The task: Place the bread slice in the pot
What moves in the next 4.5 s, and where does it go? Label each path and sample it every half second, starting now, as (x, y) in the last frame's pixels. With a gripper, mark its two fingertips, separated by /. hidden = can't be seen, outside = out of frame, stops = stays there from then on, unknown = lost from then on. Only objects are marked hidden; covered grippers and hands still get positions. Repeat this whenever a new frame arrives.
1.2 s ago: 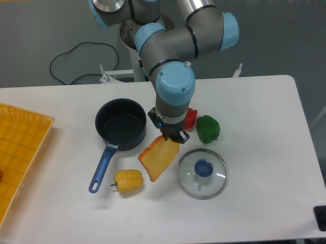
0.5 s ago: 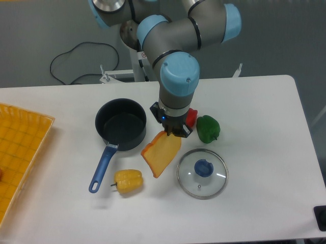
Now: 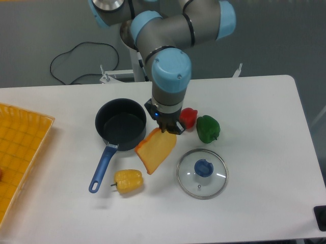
bread slice: (156, 150) (132, 136) (125, 129) (119, 122) (119, 120) (120, 119) (121, 120) (121, 120) (121, 120) (122, 127)
gripper: (164, 131)/(164, 131) (142, 117)/(142, 117) (128, 108)/(128, 108) (129, 106)/(129, 106) (129, 103)/(129, 103) (131, 103)/(131, 103) (131, 104)/(131, 104) (131, 104)/(131, 104) (132, 105)/(131, 104) (134, 116)/(121, 94)

